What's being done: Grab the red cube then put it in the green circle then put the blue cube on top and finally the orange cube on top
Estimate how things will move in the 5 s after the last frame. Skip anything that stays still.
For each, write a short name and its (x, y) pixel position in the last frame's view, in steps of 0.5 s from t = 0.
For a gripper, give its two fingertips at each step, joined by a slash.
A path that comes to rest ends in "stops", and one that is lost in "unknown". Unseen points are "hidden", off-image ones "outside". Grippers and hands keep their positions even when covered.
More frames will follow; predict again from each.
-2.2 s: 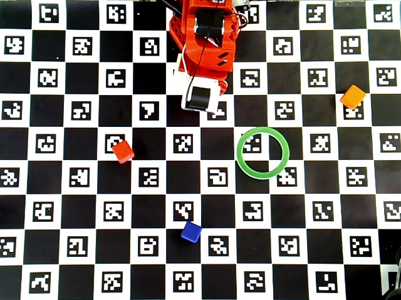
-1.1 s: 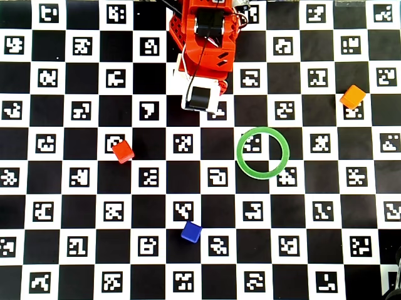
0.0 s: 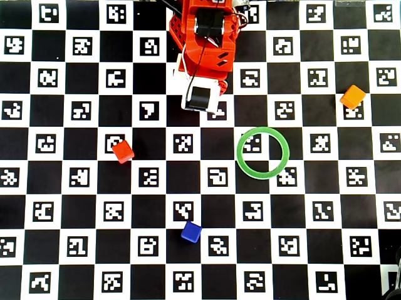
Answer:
red robot gripper: (207, 103)/(203, 104) (188, 106)/(180, 120) (170, 109)/(157, 136) (156, 116)/(138, 147) (144, 125)/(122, 154) (132, 134)/(106, 161) (127, 139)/(99, 164) (128, 141)/(98, 164) (129, 142)/(112, 159) (146, 139)/(137, 154) (200, 132)/(194, 150)

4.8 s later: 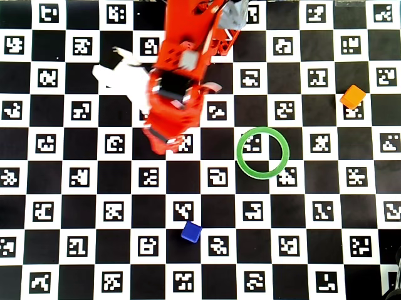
red robot gripper: (169, 134)/(160, 151) (247, 129)/(245, 148) (281, 132)/(287, 151) (280, 144)/(288, 160) (272, 149)/(280, 165) (268, 148)/(275, 165) (266, 147)/(272, 164) (265, 145)/(272, 165) (265, 142)/(272, 169) (259, 148)/(263, 180) (248, 160)/(247, 196)

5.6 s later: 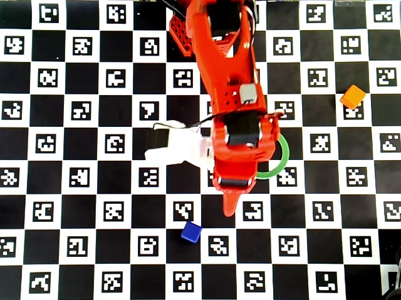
blue cube: (191, 232) (191, 232) hidden hidden hidden hidden hidden hidden hidden (274, 142) (269, 145)
red robot gripper: (235, 174)/(229, 215) (213, 206)/(204, 241) (198, 219)/(188, 253) (193, 224)/(182, 259) (192, 225)/(182, 257) (192, 224)/(184, 248) (192, 223)/(187, 239) (212, 196)/(208, 214) (256, 154)/(255, 174) (268, 140)/(276, 158) (267, 138)/(276, 157)

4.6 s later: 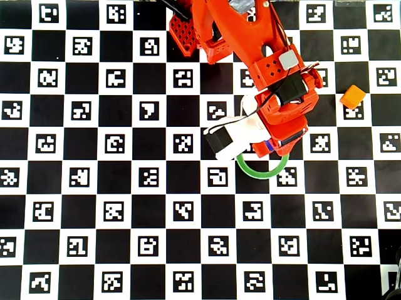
blue cube: (274, 142) (269, 146) (267, 147) hidden hidden hidden (266, 145) stops
red robot gripper: (271, 136)/(281, 154) (266, 139)/(275, 158) (264, 140)/(274, 159) (264, 139)/(272, 159) (265, 137)/(272, 167) (267, 133)/(275, 174) (284, 123)/(296, 164) (319, 109)/(337, 148) (343, 98)/(365, 134) (351, 92)/(376, 125) (354, 91)/(383, 122)

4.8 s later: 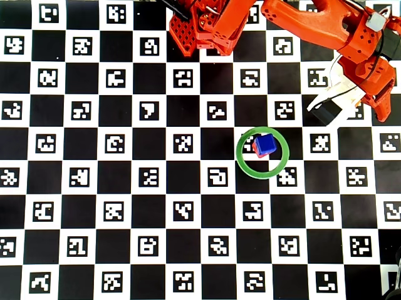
red robot gripper: (355, 91)/(383, 121) (353, 92)/(383, 123) (353, 91)/(380, 115) (351, 91)/(375, 112) (348, 92)/(369, 113) (348, 92)/(364, 106) (343, 104)/(354, 117) (333, 124)/(342, 140) (321, 140)/(328, 159) (299, 138)/(305, 158) (278, 137)/(282, 157)

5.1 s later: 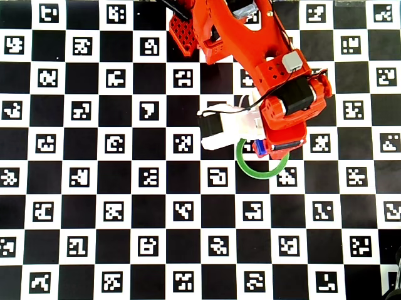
red robot gripper: (273, 137)/(277, 157) (269, 138)/(271, 159) (266, 138)/(267, 160) (265, 137)/(266, 161) (265, 133)/(267, 170) (259, 118)/(260, 159) (245, 108)/(243, 143) (230, 111)/(226, 134) (215, 115)/(210, 125) (206, 114)/(201, 116) (206, 109)/(202, 111)

